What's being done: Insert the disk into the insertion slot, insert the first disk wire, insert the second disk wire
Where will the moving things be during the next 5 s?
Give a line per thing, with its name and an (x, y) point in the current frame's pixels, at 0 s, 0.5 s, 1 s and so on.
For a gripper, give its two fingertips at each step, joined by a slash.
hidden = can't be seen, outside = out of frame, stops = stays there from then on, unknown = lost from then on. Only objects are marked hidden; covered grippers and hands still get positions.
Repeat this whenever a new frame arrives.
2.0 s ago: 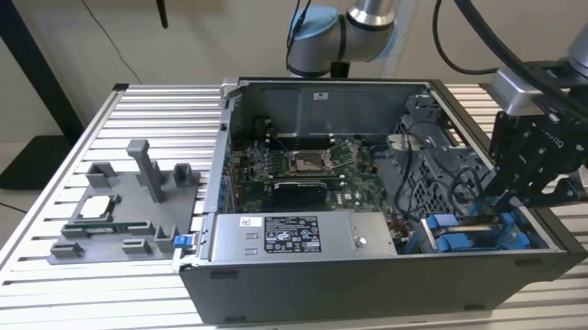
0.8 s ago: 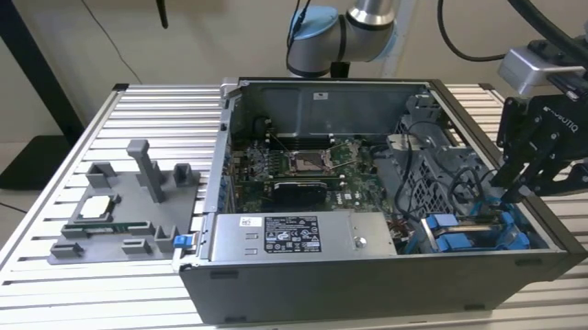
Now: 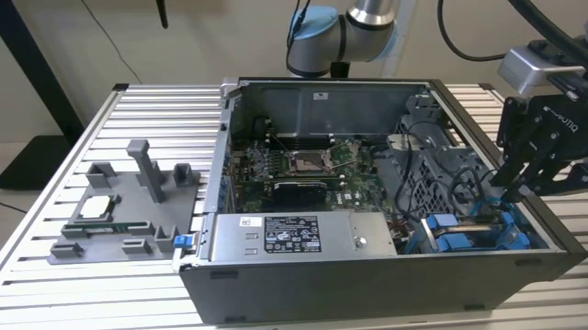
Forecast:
gripper: (492, 159)/(532, 213) (492, 158)/(532, 213) (495, 158)/(536, 213) (506, 158)/(549, 212) (518, 157)/(562, 211) (526, 157)/(571, 210) (525, 157)/(571, 210) (519, 156)/(563, 210) (516, 152)/(558, 205) (515, 148)/(554, 201) (514, 148)/(551, 201)

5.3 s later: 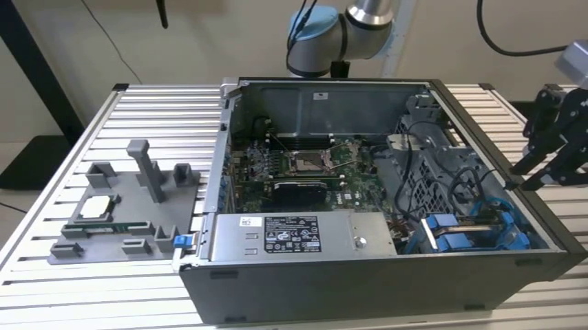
gripper: (513, 148)/(550, 201) (511, 149)/(547, 202) (509, 150)/(544, 203) (508, 150)/(542, 203) (506, 149)/(539, 203) (503, 149)/(534, 202) (502, 149)/(533, 203) (506, 150)/(537, 204) (507, 151)/(537, 207) (507, 162)/(525, 197) (510, 181)/(510, 181)

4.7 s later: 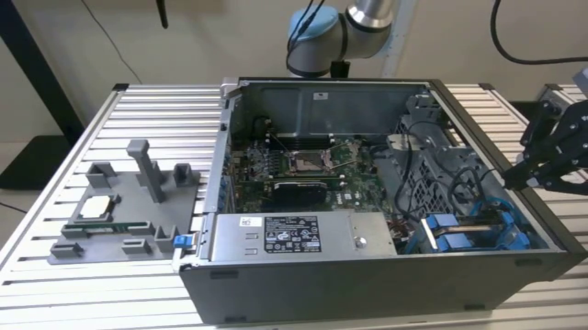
black disk wire: (475, 185) (475, 185) (475, 184) (475, 184) (475, 183) (474, 182) (472, 180) (470, 179) (466, 178) (462, 179) (460, 181)
gripper: (510, 181)/(510, 181) (510, 181)/(510, 181) (510, 181)/(510, 181) (510, 181)/(510, 181) (510, 179)/(510, 179) (509, 174)/(509, 174) (506, 169)/(506, 169) (500, 167)/(500, 167) (491, 167)/(491, 167) (480, 168)/(480, 168) (472, 171)/(472, 171)

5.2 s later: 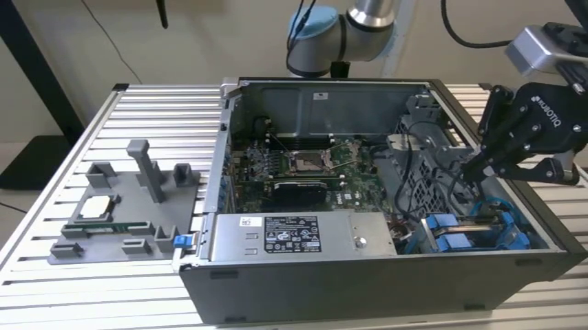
gripper: (471, 175)/(471, 175) (472, 182)/(472, 182) (476, 184)/(476, 184) (472, 187)/(472, 187) (472, 189)/(472, 189) (473, 189)/(473, 189) (473, 190)/(473, 190) (472, 195)/(472, 195) (472, 199)/(472, 199) (473, 201)/(473, 201) (474, 205)/(474, 205)

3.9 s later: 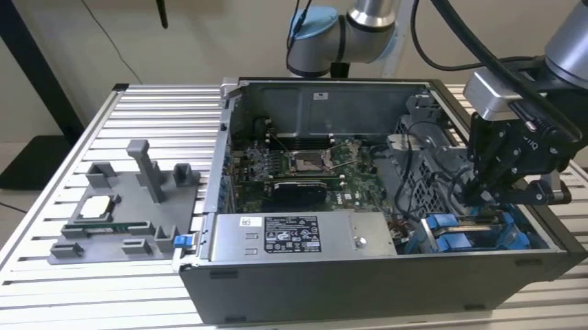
gripper: (472, 199)/(472, 199) (473, 200)/(473, 200) (474, 204)/(474, 204) (475, 207)/(475, 207) (476, 208)/(476, 208) (477, 209)/(477, 209) (477, 209)/(477, 209) stops

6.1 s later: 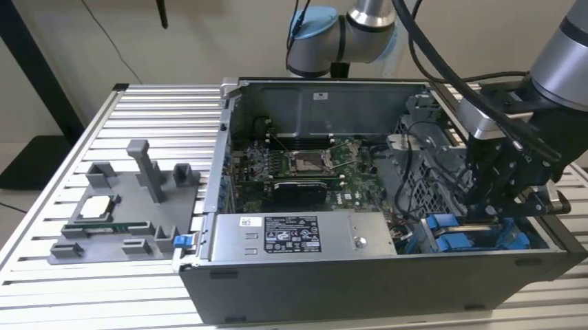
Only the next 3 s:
gripper: (463, 177)/(500, 231) (465, 174)/(503, 229) (466, 172)/(504, 227) (467, 170)/(506, 225) (469, 168)/(508, 223) stops

